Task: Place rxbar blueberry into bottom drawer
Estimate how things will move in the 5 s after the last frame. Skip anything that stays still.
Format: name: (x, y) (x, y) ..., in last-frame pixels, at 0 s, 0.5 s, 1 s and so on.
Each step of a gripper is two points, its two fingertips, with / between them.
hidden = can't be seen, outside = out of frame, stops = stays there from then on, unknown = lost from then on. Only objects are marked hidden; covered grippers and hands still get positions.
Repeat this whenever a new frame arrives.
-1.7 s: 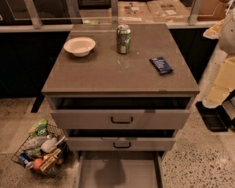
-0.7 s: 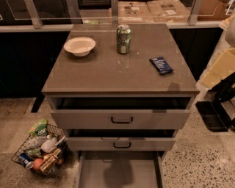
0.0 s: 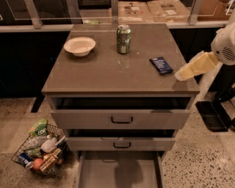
white gripper with yellow fingers: (178, 77)/(198, 56) (173, 66)/(190, 49) (170, 62)/(185, 48) (167, 62)/(182, 50) (163, 63)/(178, 53) (160, 66)/(173, 57) (156, 69)/(169, 62) (153, 72)/(165, 65) (148, 74)/(160, 66) (145, 74)/(157, 68) (147, 71)/(162, 64)

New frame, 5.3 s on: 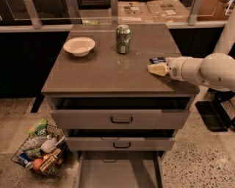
dark blue rxbar blueberry: (161, 66) (159, 66) (159, 66) (159, 66) (159, 66) (168, 59) (180, 47) (195, 54) (210, 61) (212, 87) (211, 100)
white gripper with yellow fingers: (149, 68)/(166, 60) (153, 66)/(163, 60) (153, 66)/(163, 60) (153, 66)/(163, 60) (153, 66)/(163, 60) (162, 61)/(174, 51) (173, 51)/(186, 36) (190, 59)/(201, 44) (207, 67)/(216, 51) (208, 95)/(215, 78) (207, 107)/(212, 91)

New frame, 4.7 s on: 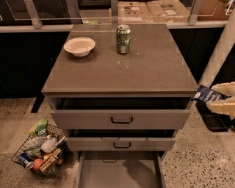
dark blue rxbar blueberry: (211, 97) (211, 101) (214, 120) (214, 143) (206, 164) (203, 168) (197, 169) (186, 172) (171, 179) (157, 185) (152, 187)
white gripper with yellow fingers: (207, 105)/(213, 88) (207, 109)/(212, 92) (210, 128)/(215, 111) (210, 152)/(214, 135) (201, 173)/(204, 155) (197, 177)/(200, 159) (192, 177)/(195, 160) (181, 180)/(185, 164) (167, 185)/(170, 172) (154, 187)/(156, 180) (149, 187)/(151, 182)

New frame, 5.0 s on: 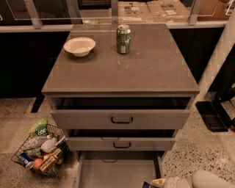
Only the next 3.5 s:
dark blue rxbar blueberry: (152, 187) (144, 183) (136, 181) (129, 182) (125, 183) (123, 184) (122, 185) (122, 187)
white gripper with yellow fingers: (149, 187)/(151, 182) (141, 187)/(144, 176) (133, 185)/(135, 173) (126, 187)/(127, 175) (122, 187)/(123, 176) (120, 187)/(121, 177) (120, 187)/(120, 178) (122, 187)/(120, 177)

